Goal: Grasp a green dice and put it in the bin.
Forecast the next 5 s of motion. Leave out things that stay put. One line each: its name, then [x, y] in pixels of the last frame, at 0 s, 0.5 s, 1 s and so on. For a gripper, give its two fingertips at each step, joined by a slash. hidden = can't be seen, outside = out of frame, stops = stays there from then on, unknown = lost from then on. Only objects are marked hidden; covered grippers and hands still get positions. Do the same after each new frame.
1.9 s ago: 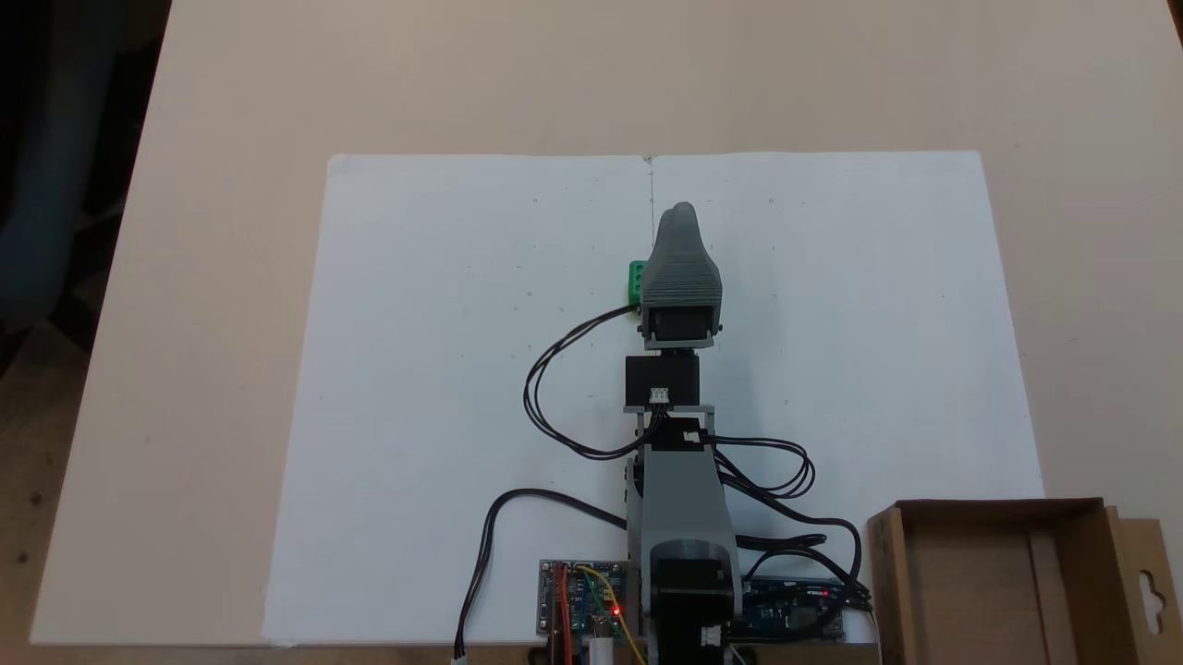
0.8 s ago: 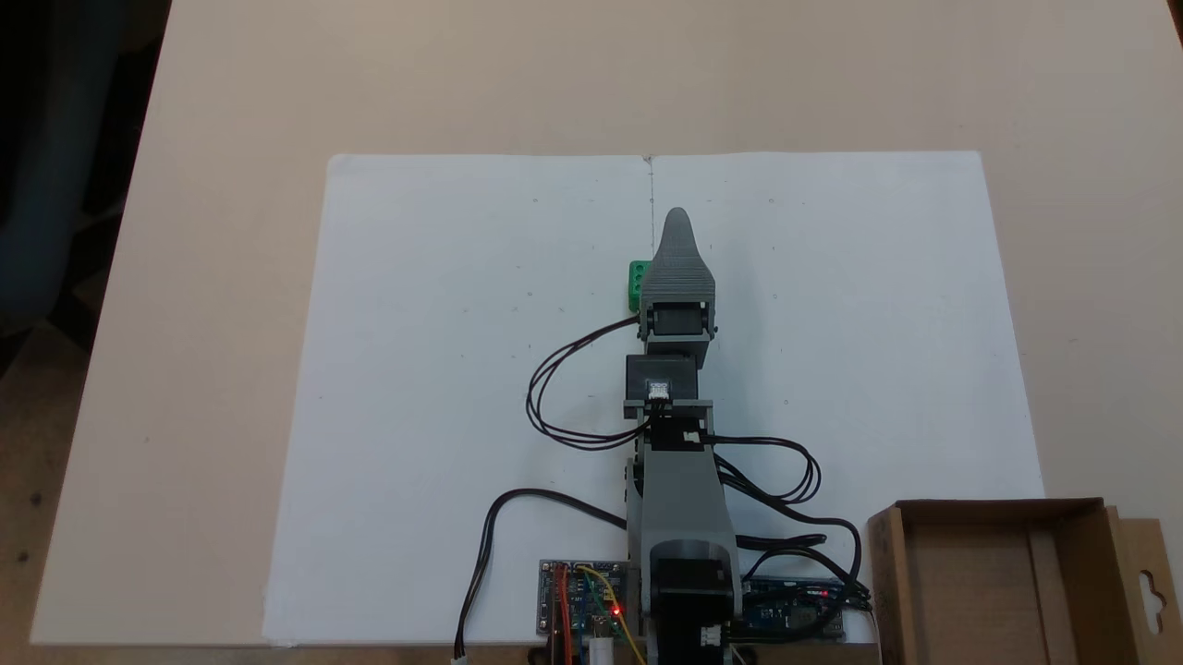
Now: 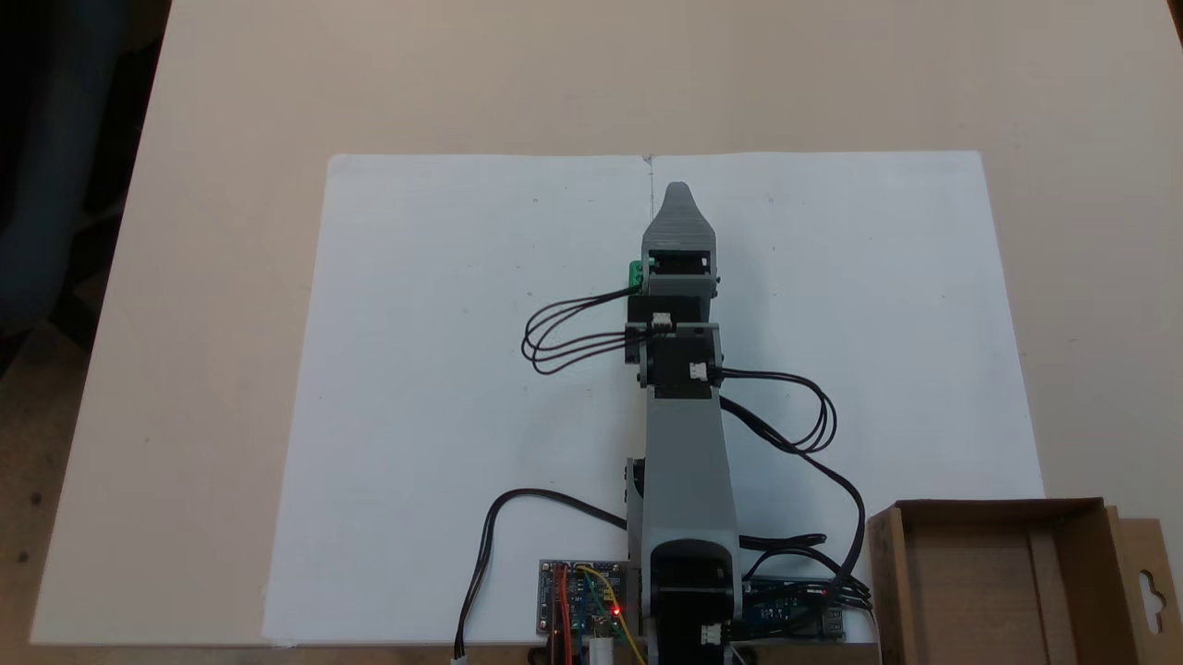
gray robot gripper: [677, 183]/[673, 225] [679, 208]/[673, 278] [671, 235]/[667, 319] [660, 248]/[660, 335] [654, 249]/[656, 333] [651, 248]/[654, 327] [651, 250]/[654, 326] [651, 256]/[654, 321] [652, 262]/[654, 316] [677, 263]/[676, 308] [800, 250]/[783, 288]

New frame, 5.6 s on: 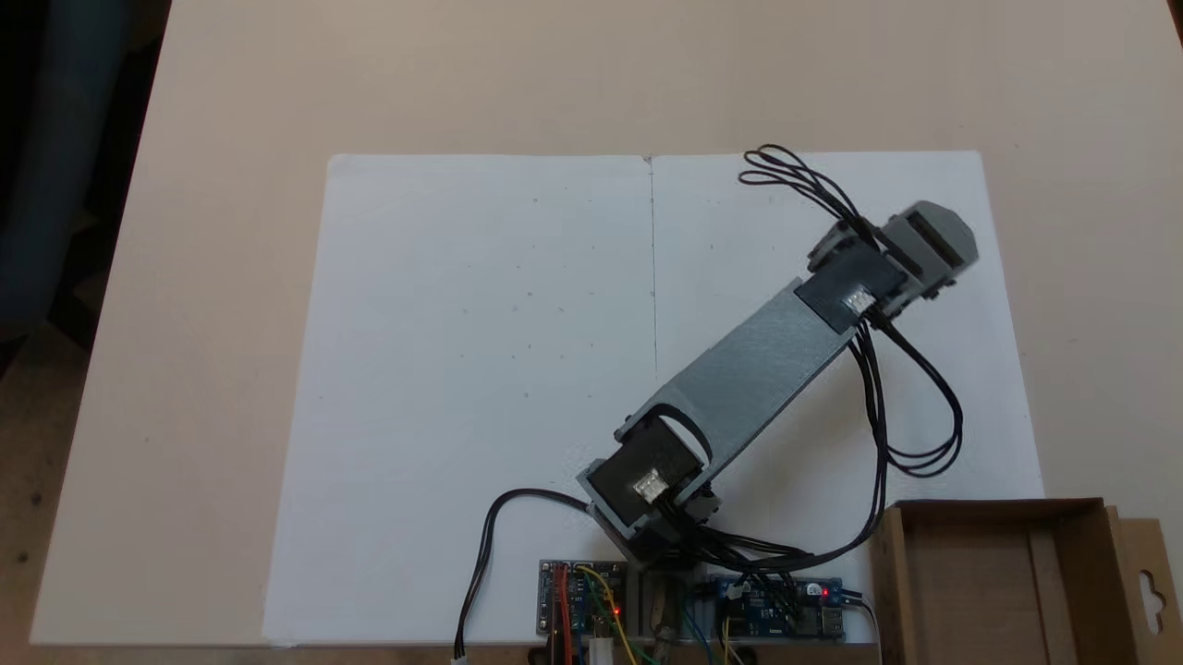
green dice: hidden hidden hidden [1035, 599] [1013, 624] [1004, 634] stops
gray robot gripper: [948, 235]/[911, 264] [995, 372]/[953, 386] [1042, 510]/[995, 509] [1076, 496]/[1026, 497] [1090, 254]/[1039, 284] [942, 84]/[907, 137] [741, 67]/[729, 131] [692, 174]/[686, 234] [676, 241]/[673, 272] [671, 227]/[669, 238] [675, 205]/[671, 216]

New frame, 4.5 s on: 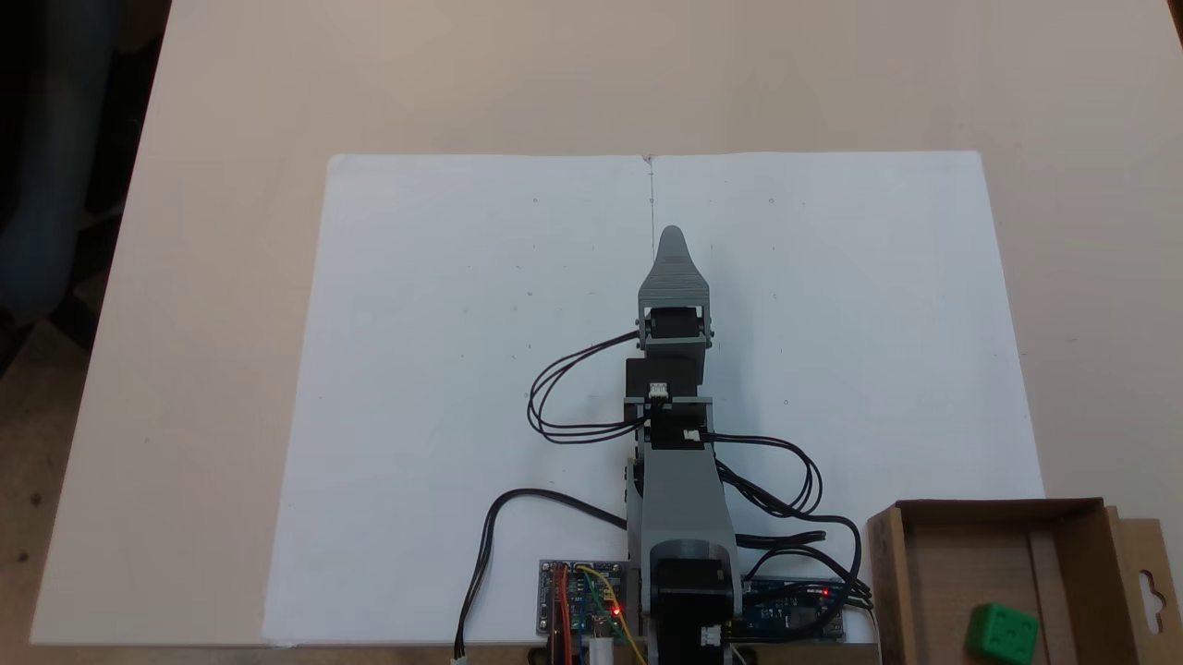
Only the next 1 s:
gray robot gripper: [671, 227]/[669, 238] [675, 205]/[671, 216] [678, 199]/[673, 211]

